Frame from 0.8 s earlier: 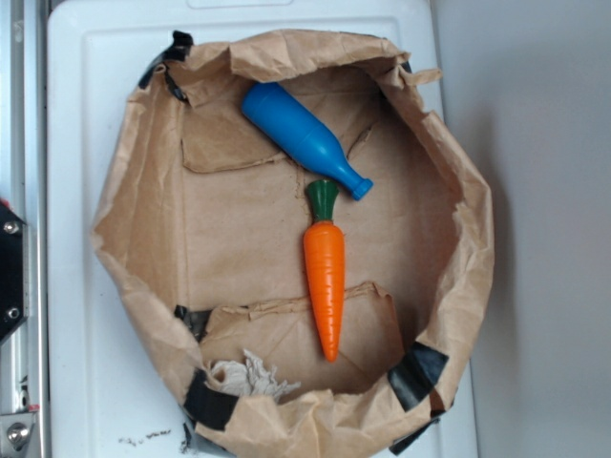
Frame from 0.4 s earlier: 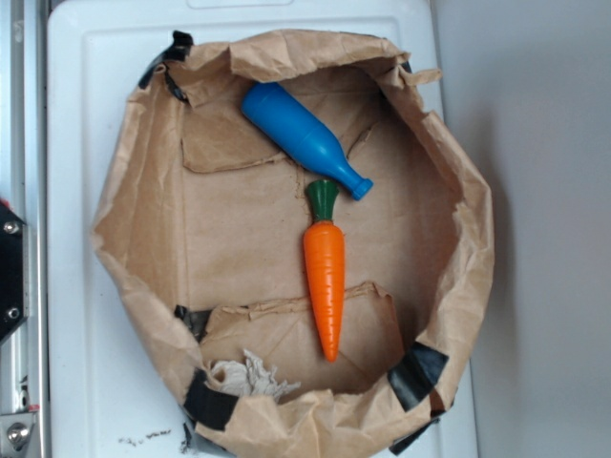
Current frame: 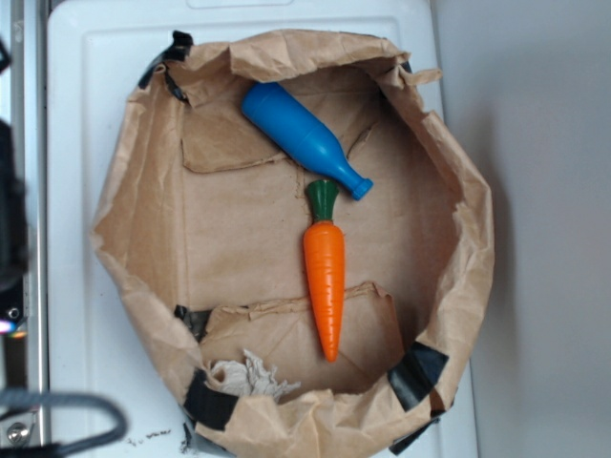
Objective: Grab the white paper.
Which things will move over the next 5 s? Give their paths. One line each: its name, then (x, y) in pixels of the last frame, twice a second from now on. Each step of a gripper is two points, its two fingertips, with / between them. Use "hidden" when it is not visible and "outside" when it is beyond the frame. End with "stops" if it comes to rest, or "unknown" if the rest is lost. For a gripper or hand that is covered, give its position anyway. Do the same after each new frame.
black robot gripper: outside outside (143, 286)/(196, 420) (193, 256)/(244, 383) (277, 206)/(326, 321) (282, 208)/(327, 312) (252, 231)/(295, 331) (244, 250)/(288, 346) (233, 276)/(279, 368) (226, 289)/(273, 379) (245, 279)/(295, 367)

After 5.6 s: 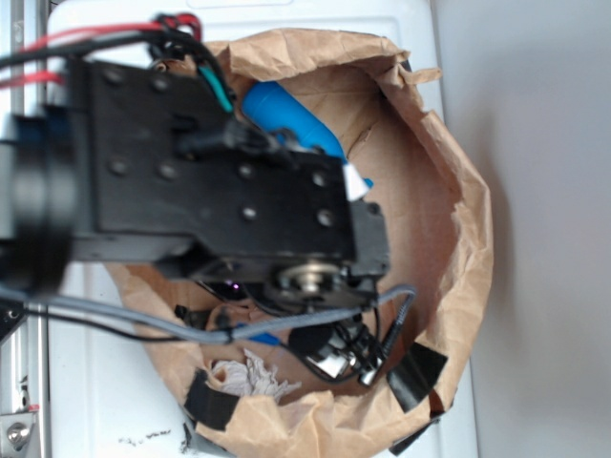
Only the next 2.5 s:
black robot gripper: (267, 267)/(323, 354) (259, 293)/(315, 371) (251, 319)/(307, 388) (240, 335)/(295, 397) (235, 348)/(289, 396) (243, 358)/(272, 388)

